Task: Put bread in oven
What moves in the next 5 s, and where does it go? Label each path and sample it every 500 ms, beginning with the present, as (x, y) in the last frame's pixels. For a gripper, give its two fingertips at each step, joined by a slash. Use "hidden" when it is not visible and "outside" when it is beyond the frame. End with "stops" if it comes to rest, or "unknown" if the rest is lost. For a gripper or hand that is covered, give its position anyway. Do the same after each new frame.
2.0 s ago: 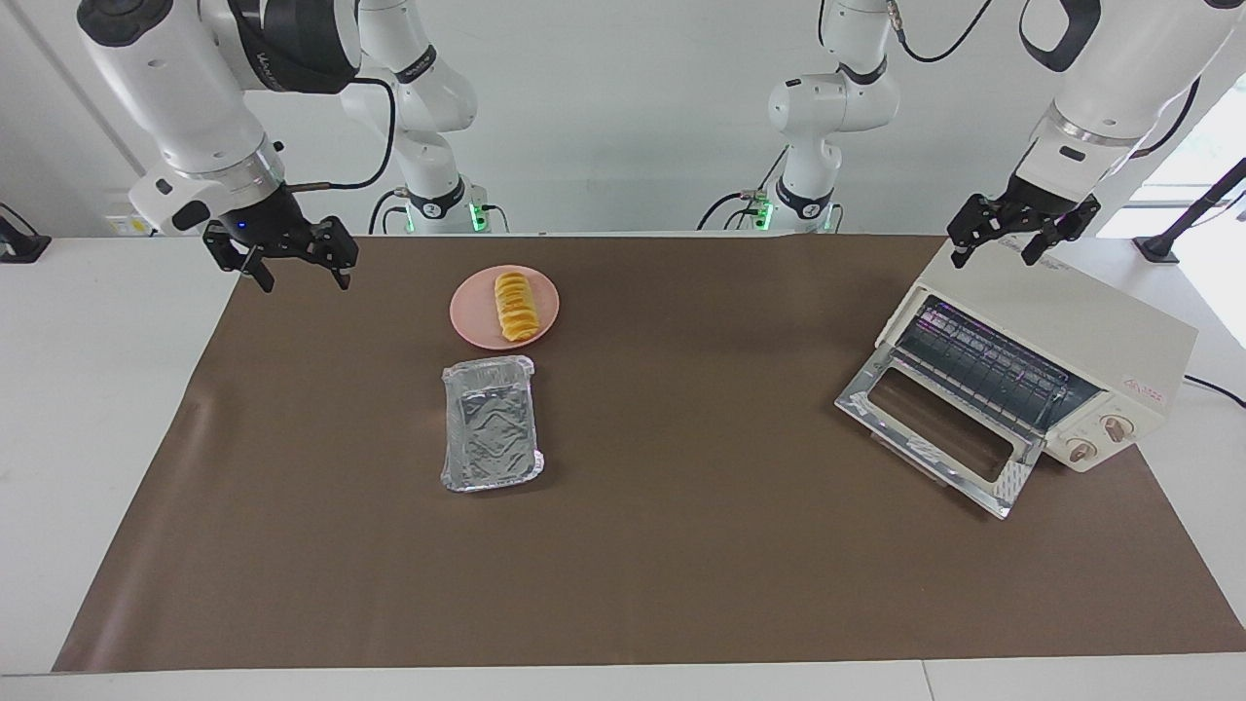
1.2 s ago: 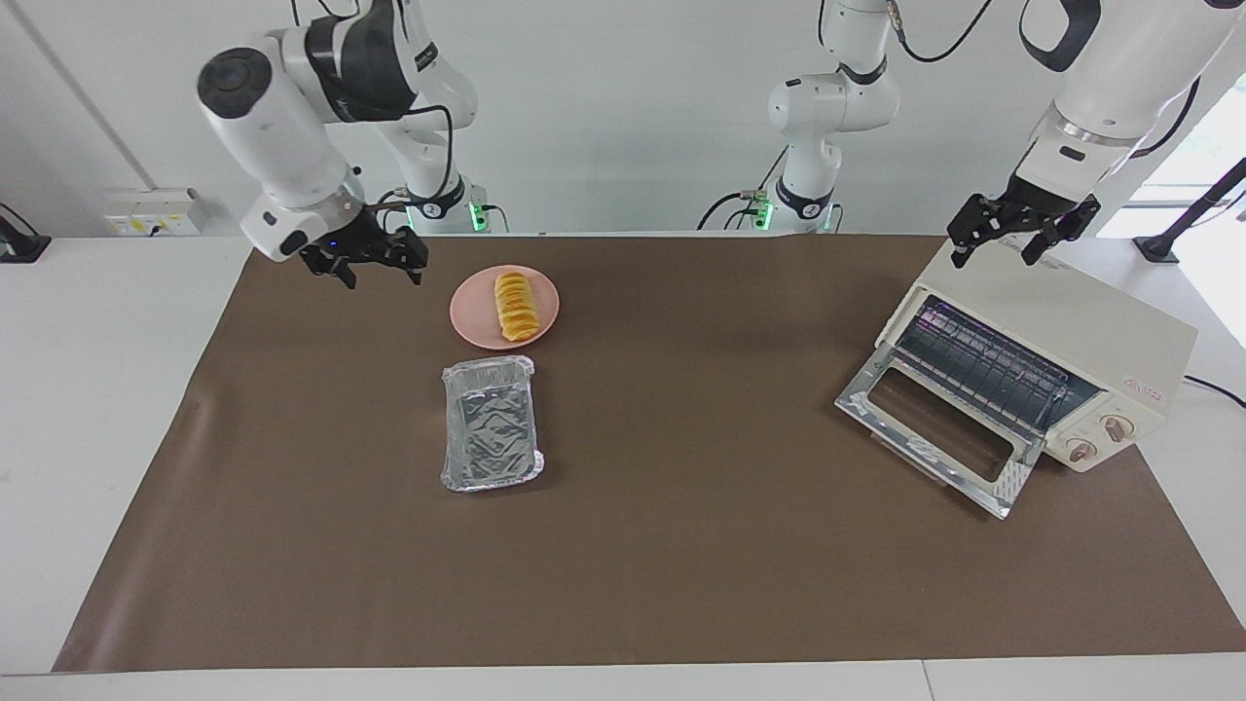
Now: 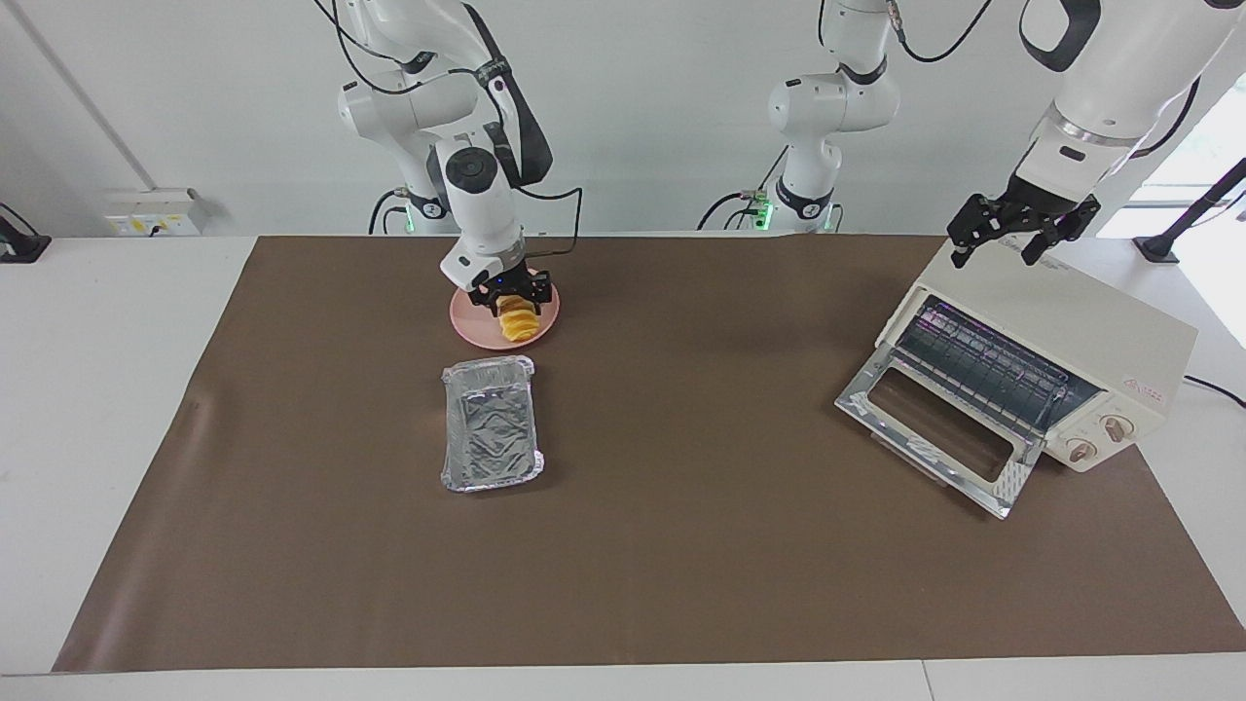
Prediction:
yellow ridged bread: (516, 306) (515, 308) (485, 305) (470, 364) (496, 424) (506, 436) (502, 432) (502, 432) (502, 432) (493, 436) (563, 426)
foil tray: (491, 423) (491, 423) (491, 423) (491, 423) (491, 423) (491, 423) (494, 423) (495, 423) (495, 423) (484, 424) (559, 412)
robot's right gripper: (497, 314)/(538, 312) (511, 316)/(524, 316) (489, 305)/(495, 305) (461, 358)/(467, 358) (489, 428)/(495, 428) (502, 438)/(509, 437) (470, 434)/(520, 430) (403, 434)/(457, 429) (424, 433)/(465, 429) (448, 432)/(449, 432) (500, 423)/(501, 423)

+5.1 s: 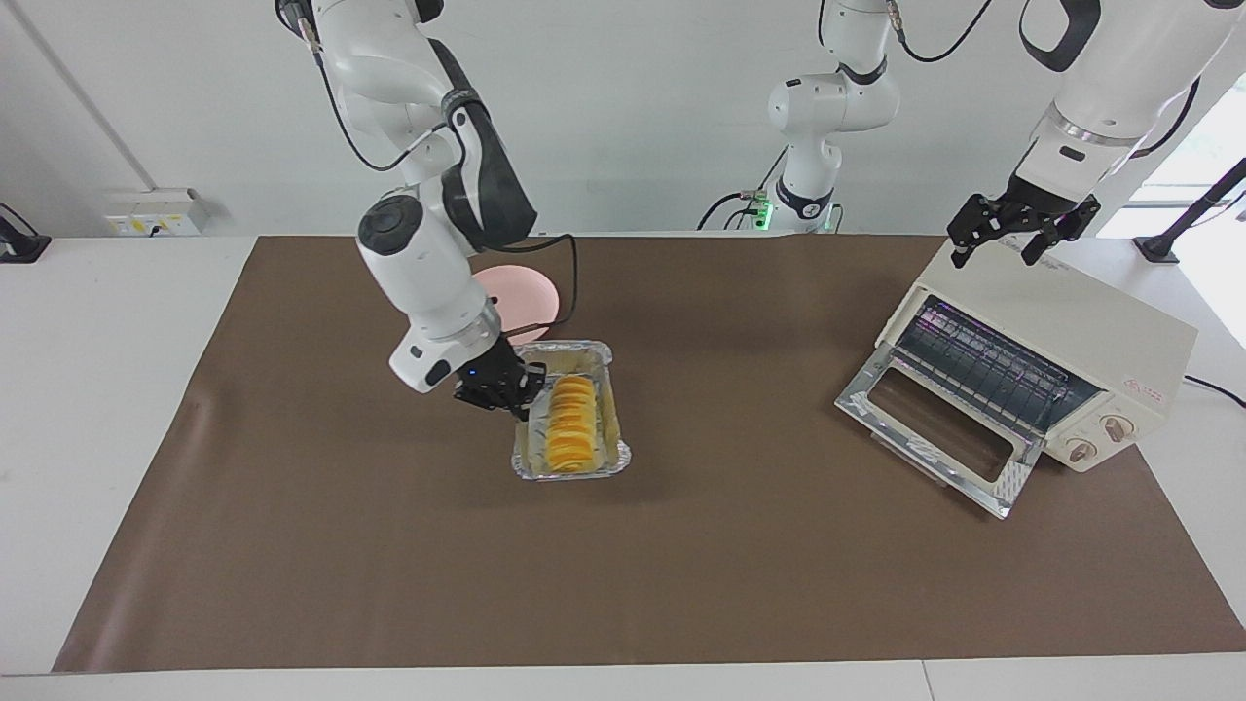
yellow ridged bread: (572, 425) (680, 430) (710, 450) (707, 453) (707, 454) (707, 454) (707, 454) (707, 454) (718, 454) (734, 455) (818, 442)
foil tray: (568, 411) (682, 418) (710, 440) (705, 443) (705, 444) (705, 444) (705, 444) (705, 444) (717, 445) (736, 446) (818, 431)
robot's left gripper: (964, 262)/(1030, 259) (964, 262)/(1030, 259) (964, 262)/(1030, 259) (965, 262)/(1030, 259) (950, 265)/(1013, 263) (802, 363)/(862, 357) (676, 430)/(736, 427) (641, 453)/(697, 449) (642, 452)/(670, 448) (679, 452)/(680, 452) (780, 448)/(781, 447)
robot's right gripper: (518, 418)/(519, 418) (638, 427)/(639, 427) (665, 445)/(666, 445) (632, 439)/(671, 433) (517, 361)/(582, 349) (359, 299)/(429, 290) (266, 276)/(337, 277) (274, 277)/(344, 277) stops

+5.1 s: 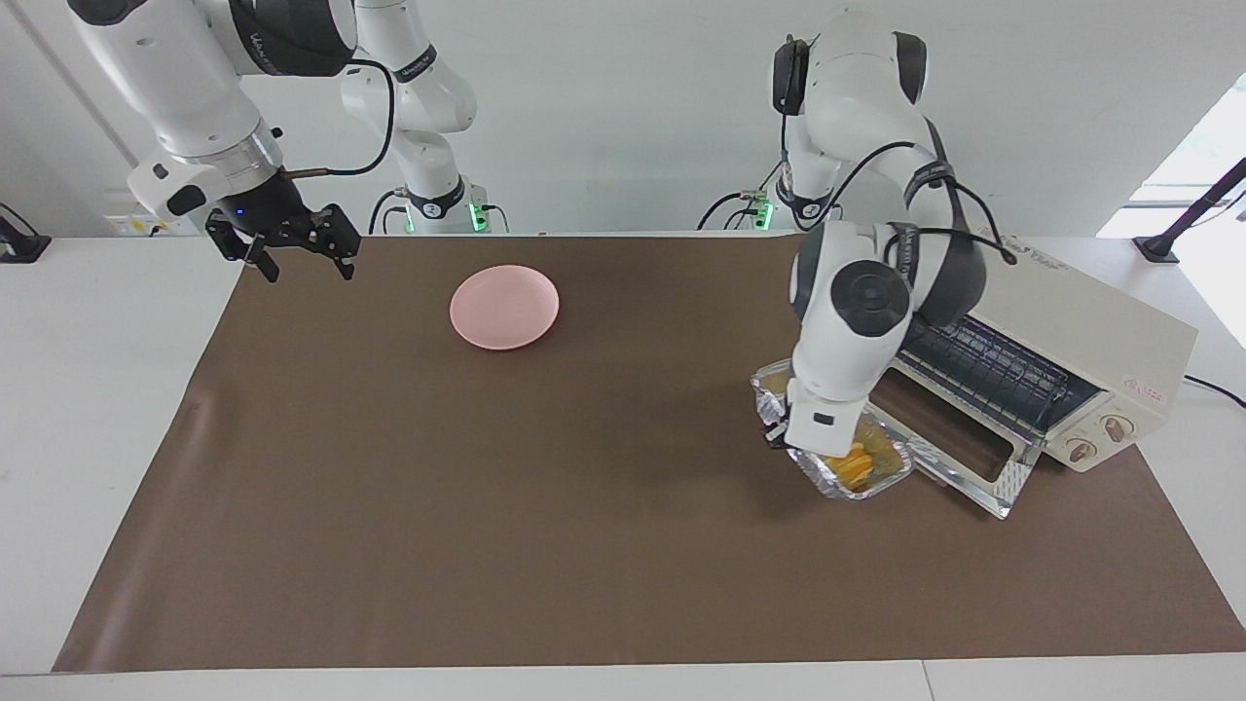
yellow ridged bread: (831, 440) (944, 405) (976, 389) (981, 368) (990, 364) stops
foil tray: (831, 428) (942, 395) (975, 385) (981, 370) (990, 368) stops
robot's left gripper: (799, 444)/(800, 444) (921, 417)/(922, 416) (969, 415)/(969, 415) (965, 386)/(966, 386) (974, 383)/(974, 382) (979, 382)/(979, 382) (974, 396)/(995, 377) (993, 397)/(1043, 366) (984, 312)/(1043, 298) (947, 244)/(1007, 243) (939, 225)/(999, 226)

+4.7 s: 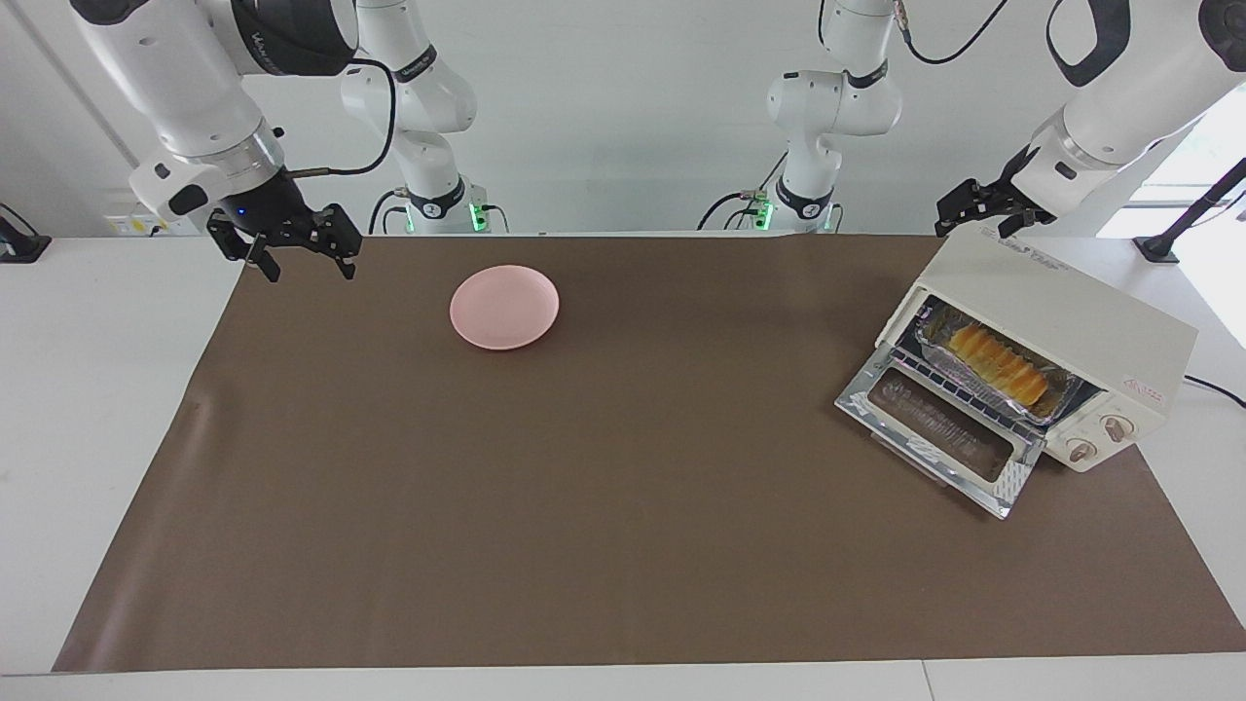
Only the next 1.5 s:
robot's left gripper: (945, 233)/(1004, 233) (934, 230)/(994, 231) (933, 244)/(993, 245) (926, 253)/(987, 254)

